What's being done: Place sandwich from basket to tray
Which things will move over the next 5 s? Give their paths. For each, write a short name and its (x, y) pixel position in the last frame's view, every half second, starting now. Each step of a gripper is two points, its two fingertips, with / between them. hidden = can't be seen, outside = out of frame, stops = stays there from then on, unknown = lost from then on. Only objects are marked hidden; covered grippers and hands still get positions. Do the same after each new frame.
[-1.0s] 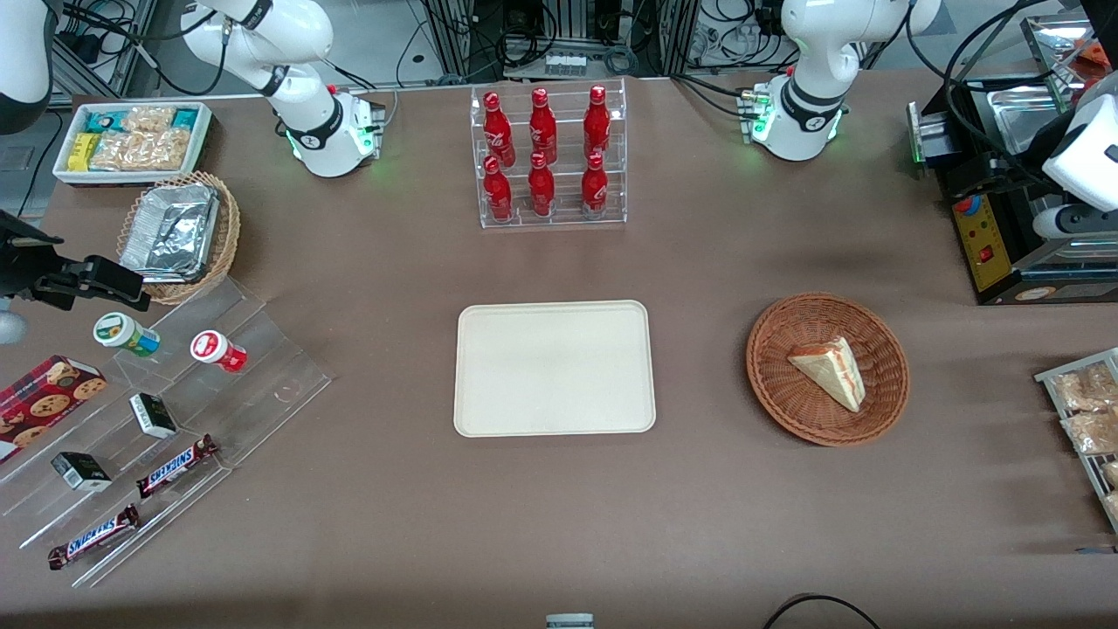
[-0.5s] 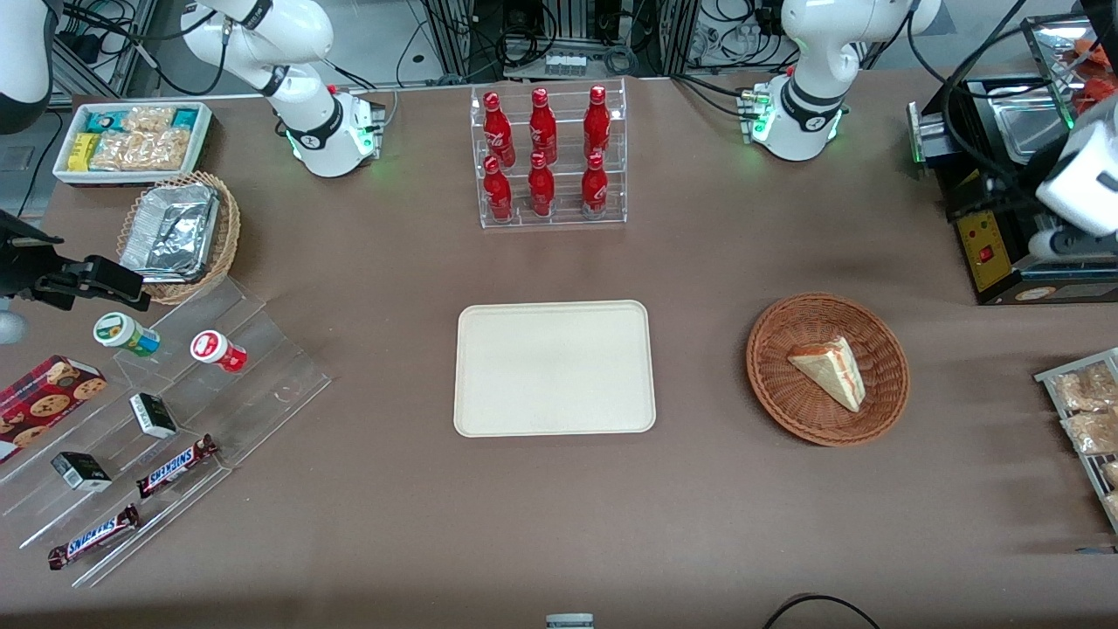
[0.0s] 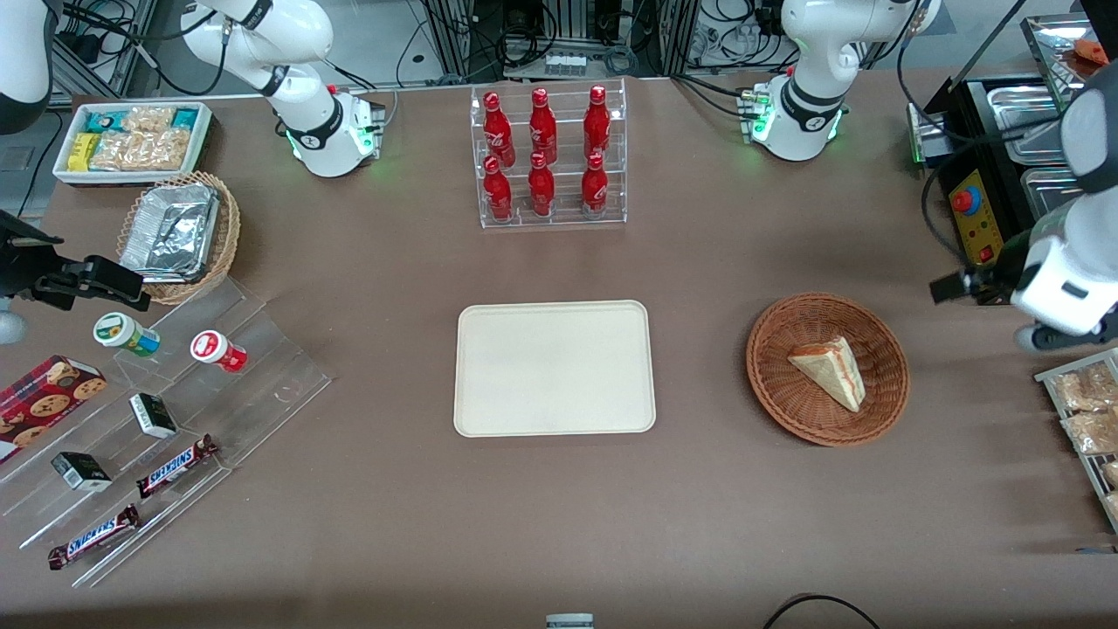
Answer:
triangular sandwich: (833, 370) (833, 370) (833, 370) (833, 370) (833, 370) (833, 370) (833, 370) (833, 370) (843, 352) (791, 348) (693, 364)
gripper: (938, 296)/(1004, 281) (900, 349)/(950, 322) (862, 361)/(900, 327) (837, 362)/(872, 330) (834, 366)/(866, 335) (823, 371)/(854, 340) (808, 373)/(839, 342) (817, 367)/(832, 352) (839, 340)/(846, 333) (787, 315)/(795, 311) (670, 325)/(679, 323)

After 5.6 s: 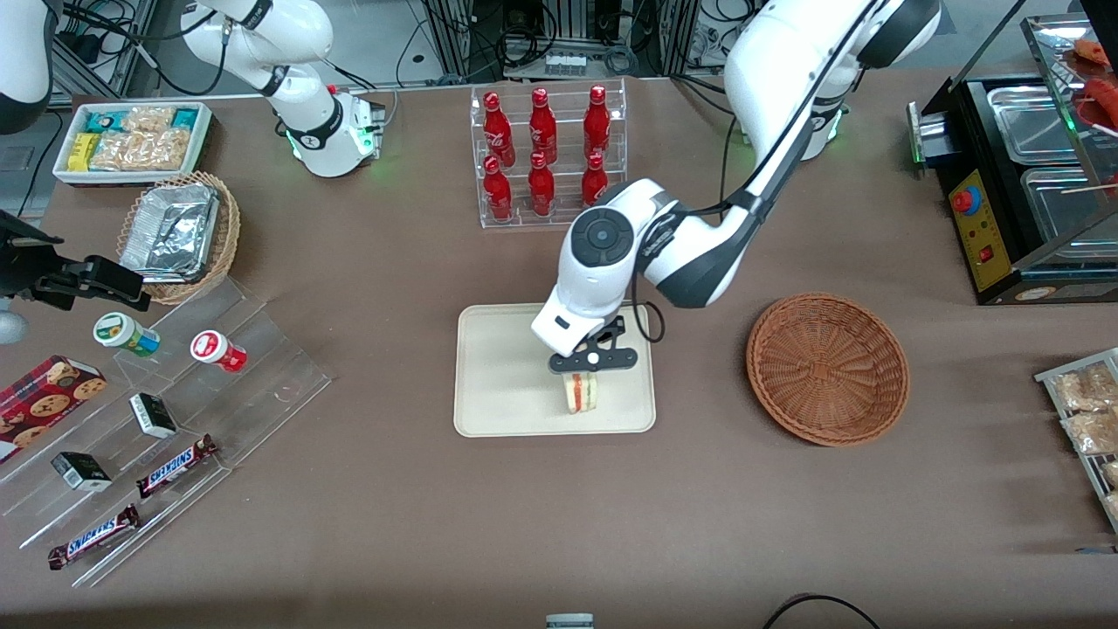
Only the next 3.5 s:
triangular sandwich: (580, 383) (563, 383) stops
gripper: (574, 348)/(582, 347) (557, 354)/(565, 354) (551, 356)/(558, 356) (549, 360)/(565, 360) (541, 358)/(589, 355) (613, 347)/(669, 331) (734, 313)/(798, 291) (831, 281)/(901, 263)

